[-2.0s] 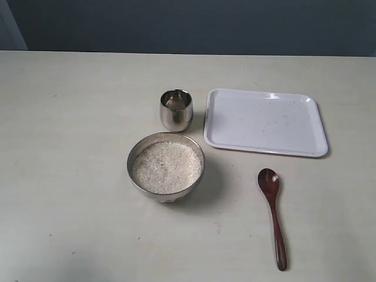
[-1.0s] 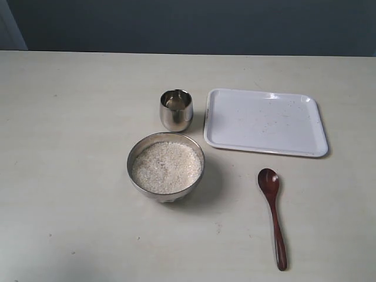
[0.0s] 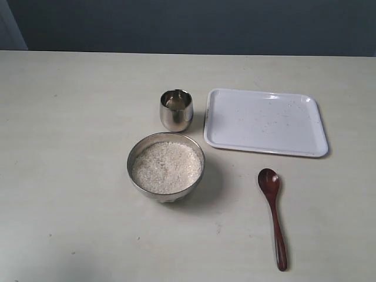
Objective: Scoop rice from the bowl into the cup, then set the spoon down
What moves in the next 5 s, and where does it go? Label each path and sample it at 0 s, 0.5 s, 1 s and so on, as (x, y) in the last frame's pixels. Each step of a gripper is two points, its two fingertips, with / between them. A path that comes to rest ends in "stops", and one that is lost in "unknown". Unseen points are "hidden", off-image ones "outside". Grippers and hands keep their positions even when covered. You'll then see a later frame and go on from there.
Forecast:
dark red wooden spoon: (274, 216) (274, 216) (274, 216) (274, 216) (274, 216) (274, 216) (278, 217) (298, 217) (272, 148) (219, 138) (189, 153)
robot's right gripper: outside (333, 171)/(333, 171) (283, 209)/(283, 209) (277, 241)/(288, 238) (264, 217)/(274, 215) (267, 217)/(288, 212) (270, 233)/(285, 230) (298, 231)/(304, 228) (276, 124)/(280, 118) (229, 145)/(229, 137) (221, 139)/(219, 132)

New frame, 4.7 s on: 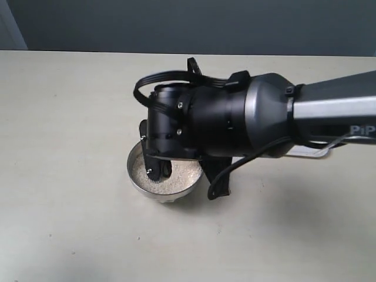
dark red wooden spoon: (191, 150) (188, 155) (185, 158) (186, 159) (188, 160) (190, 160) (193, 161) (196, 161) (199, 163) (202, 161) (207, 160)
steel bowl of rice: (166, 167) (166, 167) (166, 167) (166, 167) (167, 167) (168, 167) (169, 167) (171, 167) (177, 167) stops
robot's right gripper: (223, 145)/(222, 137) (217, 141)/(215, 134) (212, 143)/(210, 136) (201, 149)/(199, 143) (197, 159)/(196, 153) (200, 159)/(199, 152) (197, 165)/(195, 158) (200, 169)/(199, 162) (206, 168)/(205, 161) (209, 159)/(208, 152) (218, 164)/(218, 158)

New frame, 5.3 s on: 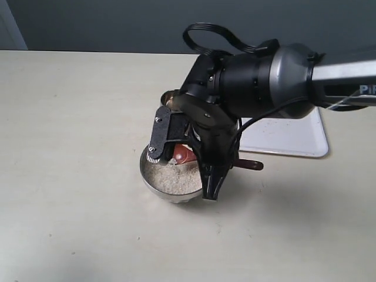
dark red wooden spoon: (211, 159) (216, 153) (215, 137) (215, 96) (209, 94) (209, 88) (209, 83) (205, 82) (204, 82) (207, 85) (209, 84)
robot's right gripper: (217, 167)/(218, 160) (223, 166)/(224, 159) (217, 139)/(219, 133) (219, 117)/(222, 112) (214, 108)/(216, 103) (216, 100)/(218, 95) (213, 93)/(215, 88) (213, 91)/(215, 85) (210, 89)/(212, 83) (214, 93)/(215, 87) (216, 91)/(217, 85)

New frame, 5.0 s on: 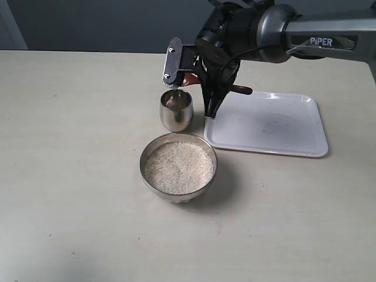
dark red wooden spoon: (209, 84) (208, 85) (206, 86) (207, 86) (215, 84) (210, 86) (212, 88) (246, 78) (280, 68) (279, 112) (273, 109)
robot's right gripper: (216, 91)/(217, 85) (216, 90)/(217, 85) (213, 89)/(214, 83) (212, 95)/(214, 90) (222, 93)/(224, 87) (217, 92)/(218, 86) (224, 91)/(225, 85) (218, 86)/(219, 80) (279, 79)/(284, 75) (280, 122)/(285, 119) (275, 119)/(279, 116)

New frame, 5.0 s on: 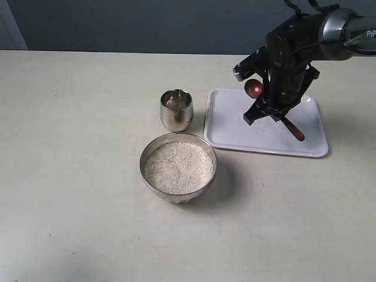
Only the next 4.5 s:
dark red wooden spoon: (273, 109) (273, 107) (262, 112) stops
robot's right gripper: (275, 119)/(279, 116) (275, 117)/(280, 113) (273, 121)/(290, 111) (290, 82)/(290, 82) (317, 45)/(317, 45) outside (350, 97)/(350, 97) outside outside outside

